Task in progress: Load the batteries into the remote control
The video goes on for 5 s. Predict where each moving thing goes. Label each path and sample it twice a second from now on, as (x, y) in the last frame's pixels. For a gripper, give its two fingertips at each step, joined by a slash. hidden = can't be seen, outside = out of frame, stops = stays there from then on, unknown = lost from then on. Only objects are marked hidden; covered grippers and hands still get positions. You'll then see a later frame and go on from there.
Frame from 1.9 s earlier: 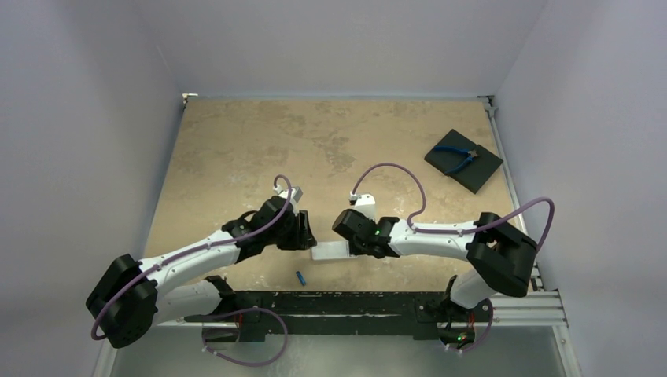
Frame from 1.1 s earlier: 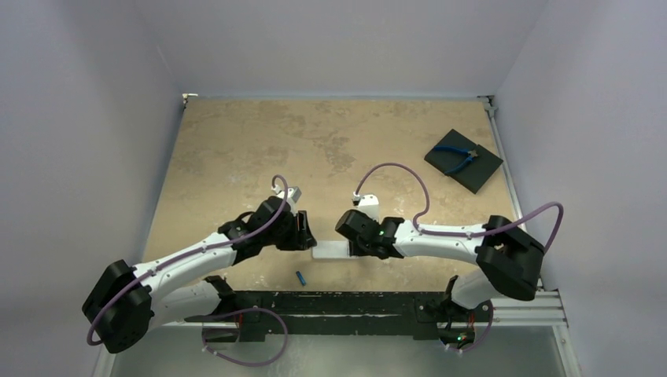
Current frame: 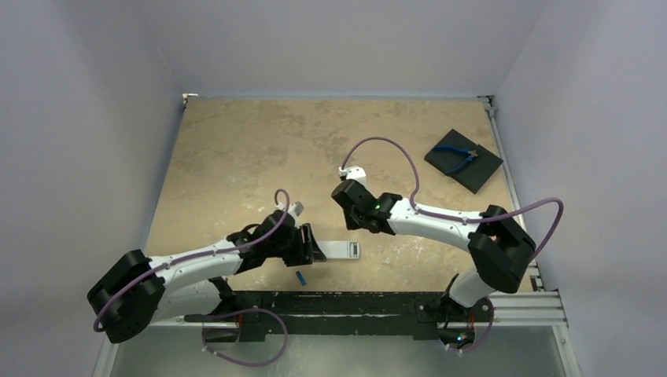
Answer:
robot's left gripper: (313, 260)/(325, 258) (319, 260)/(331, 257) (326, 250)/(338, 247) (335, 241)/(347, 239) (328, 239)/(340, 237) (312, 234)/(325, 233) (292, 245)/(305, 243) (284, 269)/(298, 264) (286, 277)/(300, 272) (295, 274)/(304, 271) (307, 271)/(309, 270)
robot's right gripper: (352, 218)/(352, 218) (353, 225)/(353, 225) (355, 237)/(355, 237) (355, 252)/(355, 252) (355, 247)/(359, 246) (340, 257)/(347, 253) (333, 259)/(341, 254) (336, 258)/(344, 253) (342, 261)/(351, 257) (345, 263)/(353, 258) (348, 262)/(356, 258)

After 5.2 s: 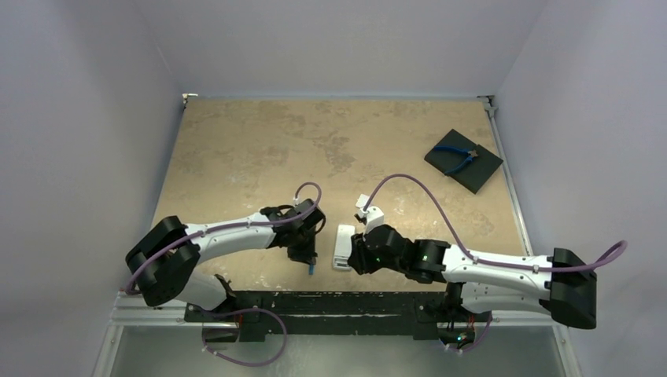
robot's left gripper: (312, 262)/(314, 262) (316, 251)/(317, 252) (315, 254)/(319, 257) (316, 254)/(323, 260) (313, 239)/(323, 245) (287, 222)/(299, 225) (272, 211)/(285, 212) (264, 206)/(278, 206) stops
robot's right gripper: (349, 261)/(357, 257) (352, 262)/(361, 257) (357, 263)/(369, 257) (360, 261)/(373, 253) (354, 254)/(368, 240) (338, 256)/(346, 235) (322, 258)/(320, 235) (321, 259)/(314, 241) (321, 264)/(314, 248) (319, 263)/(314, 251) (314, 260)/(313, 257)

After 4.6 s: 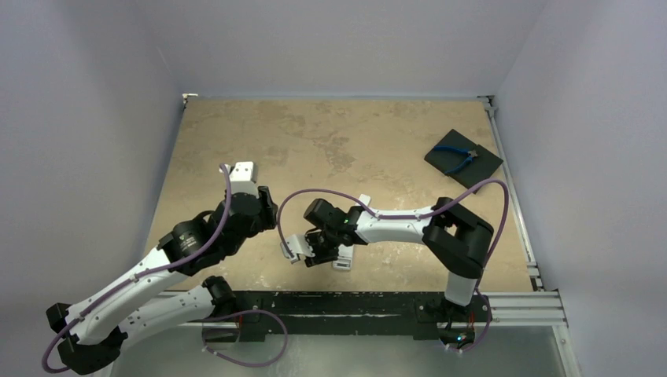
robot's left gripper: (261, 206)/(276, 206) (259, 206)/(275, 206) (257, 206)/(273, 205) (270, 218)/(285, 218) (291, 239)/(305, 239) (299, 245)/(312, 245) (300, 247)/(312, 247) stops
robot's right gripper: (317, 262)/(313, 252) (314, 258)/(314, 258) (315, 254)/(315, 254) (330, 248)/(330, 248) (349, 251)/(349, 251) (351, 256)/(351, 256) (348, 259)/(348, 258) (346, 260)/(346, 260) stops

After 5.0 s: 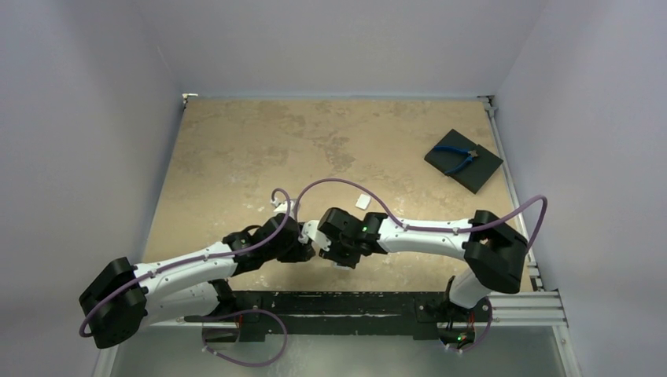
robot's left gripper: (302, 252)/(314, 252) (304, 254)/(317, 254) (311, 256)/(322, 256) (323, 256)/(327, 256) (328, 256)/(330, 256) (330, 258)/(332, 258) stops
robot's right gripper: (343, 263)/(345, 256) (341, 251)/(345, 244) (348, 255)/(357, 249) (348, 257)/(353, 256) (346, 256)/(352, 255) (348, 255)/(354, 255) (350, 257)/(355, 257) (350, 258)/(353, 258) (350, 259)/(351, 259) stops

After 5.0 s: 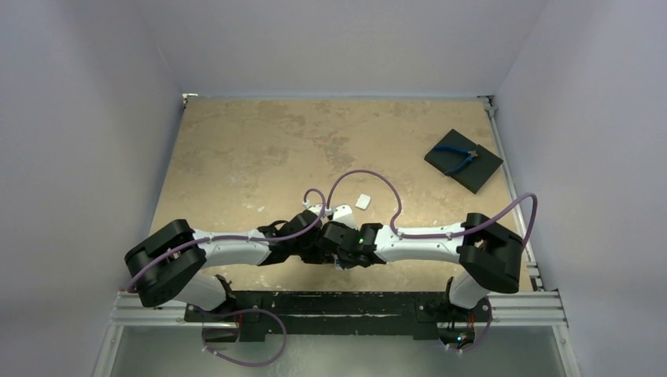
robot's left gripper: (333, 260)/(334, 260) (332, 261)/(334, 261) (323, 256)/(325, 256) (310, 239)/(324, 240) (292, 223)/(317, 229) (291, 225)/(313, 236) (293, 231)/(314, 244) stops
robot's right gripper: (347, 260)/(348, 259) (350, 258)/(353, 257) (354, 232)/(367, 229) (358, 210)/(380, 201) (353, 208)/(378, 192) (360, 201)/(382, 184) (362, 200)/(380, 181) (361, 208)/(375, 188) (360, 210)/(373, 192) (358, 210)/(369, 194) (358, 210)/(368, 195)

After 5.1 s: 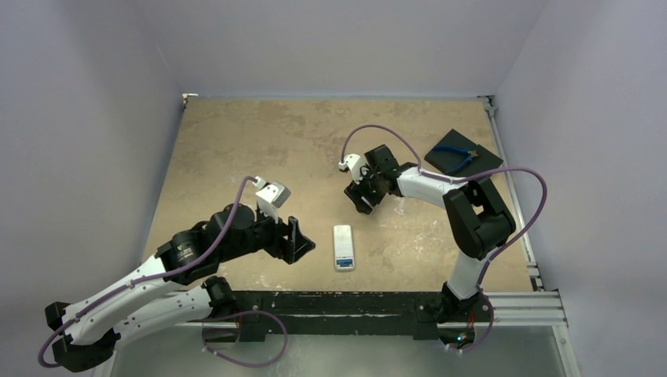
white battery cover: (363, 201) (363, 201) (363, 201) (363, 201) (363, 202) (363, 203) hidden hidden (374, 211) (380, 211) (381, 212)
robot's left gripper: (295, 230)/(315, 244) (295, 230)/(315, 244) (295, 231)/(315, 244) (295, 231)/(315, 244) (295, 231)/(315, 244) (295, 230)/(315, 243) (296, 227)/(318, 238) (316, 227)/(333, 234) (349, 224)/(354, 225) (361, 224)/(363, 224) (352, 226)/(353, 226)
robot's right gripper: (358, 210)/(368, 195) (358, 210)/(369, 195) (359, 210)/(370, 195) (360, 210)/(370, 196) (362, 210)/(371, 199) (365, 212)/(374, 201) (360, 210)/(371, 200) (361, 219)/(374, 211) (371, 216)/(386, 210) (377, 214)/(392, 210) (379, 216)/(394, 212)

